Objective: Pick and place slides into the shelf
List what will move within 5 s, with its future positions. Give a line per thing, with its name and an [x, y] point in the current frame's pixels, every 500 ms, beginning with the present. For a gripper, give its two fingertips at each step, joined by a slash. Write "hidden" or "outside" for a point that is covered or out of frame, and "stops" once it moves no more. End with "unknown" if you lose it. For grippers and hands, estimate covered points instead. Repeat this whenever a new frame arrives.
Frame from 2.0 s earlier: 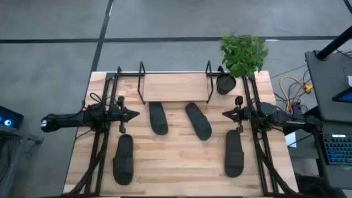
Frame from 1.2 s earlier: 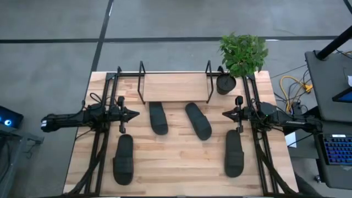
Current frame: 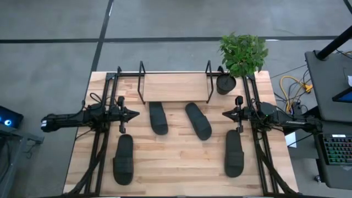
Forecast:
robot's left gripper: [139, 114]/[139, 114] [139, 114]/[139, 114] [139, 114]/[139, 114] [139, 114]/[139, 114] [139, 114]/[139, 114] [139, 114]/[139, 114] [136, 108]/[136, 108] [134, 98]/[136, 104] [137, 99]/[139, 105] [140, 100]/[141, 107] [141, 100]/[142, 107]
robot's right gripper: [222, 114]/[222, 114] [222, 114]/[222, 114] [222, 114]/[222, 114] [222, 114]/[222, 114] [222, 114]/[222, 114] [222, 113]/[222, 113] [226, 105]/[226, 105] [220, 107]/[221, 100] [218, 117]/[217, 110] [224, 135]/[223, 128] [233, 156]/[232, 150]

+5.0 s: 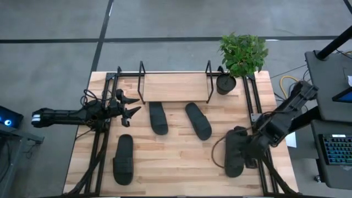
robot's right gripper: [233, 156]/[232, 150] [231, 168]/[231, 163] [232, 167]/[232, 163] [229, 163]/[230, 158] [227, 167]/[229, 160] [229, 164]/[230, 157] [230, 162]/[230, 156] [230, 161]/[230, 155] stops

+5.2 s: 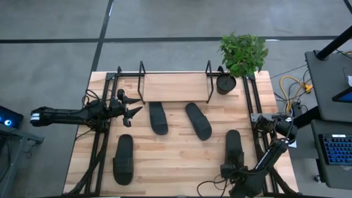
black slide sandal: [234, 153] [234, 153] [234, 153] [235, 152] [235, 148] [235, 146] [235, 146] [235, 146] [234, 147] [231, 149] [225, 152]
robot's right gripper: [226, 160]/[226, 154] [226, 159]/[225, 153] [234, 170]/[233, 164] [236, 163]/[236, 157] [234, 157]/[235, 152] [234, 157]/[234, 152] [234, 155]/[234, 154] [234, 155]/[234, 154] [233, 154]/[233, 154] [230, 157]/[230, 157] [226, 161]/[226, 161]

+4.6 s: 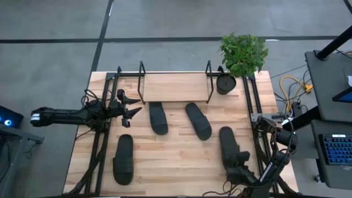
black slide sandal: [230, 150] [224, 153] [217, 156] [208, 157] [199, 156] [195, 136] [194, 115] [194, 95] [191, 85] [190, 86] [193, 87]
robot's right gripper: [229, 158]/[229, 157] [226, 161]/[226, 161] [219, 162]/[219, 162] [211, 158]/[211, 158] [206, 160]/[206, 160] [199, 142]/[199, 142] [203, 110]/[203, 110] [194, 94]/[194, 94] [191, 83]/[191, 83] [191, 82]/[191, 82] [194, 84]/[194, 84]

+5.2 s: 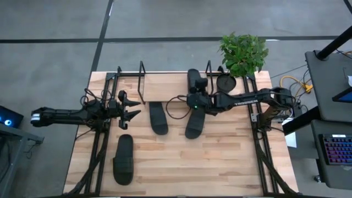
robot's left gripper: [142, 104]/[142, 110] [142, 104]/[142, 111] [142, 104]/[142, 111] [142, 104]/[142, 111] [142, 104]/[142, 111] [142, 104]/[142, 111] [145, 105]/[145, 112] [155, 106]/[155, 112] [157, 107]/[158, 114] [158, 114]/[158, 120] [155, 123]/[155, 129]
robot's right gripper: [195, 86]/[195, 86] [197, 88]/[197, 88] [198, 89]/[198, 89] [197, 91]/[197, 90] [198, 94]/[198, 91] [199, 96]/[200, 91] [194, 107]/[195, 101] [195, 107]/[196, 102] [199, 106]/[200, 100] [201, 105]/[202, 99] [202, 105]/[203, 99]

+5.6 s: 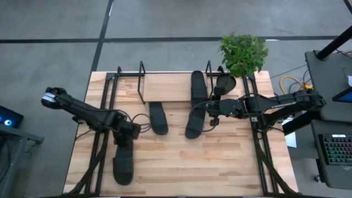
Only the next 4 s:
black slide sandal: [123, 160] [123, 160] [124, 161] [125, 161] [127, 161] [144, 142] [151, 138] stops
robot's left gripper: [127, 151]/[128, 156] [123, 158]/[123, 162] [124, 162]/[124, 166] [127, 167]/[126, 170] [125, 170]/[125, 170] [141, 150]/[141, 150] [149, 144]/[149, 144] stops
robot's right gripper: [201, 106]/[202, 100] [201, 106]/[202, 100] [201, 106]/[202, 100] [201, 105]/[202, 100] [200, 107]/[201, 101] [199, 128]/[198, 124] [187, 145]/[185, 144] [174, 154]/[169, 154] [168, 154]/[163, 155]

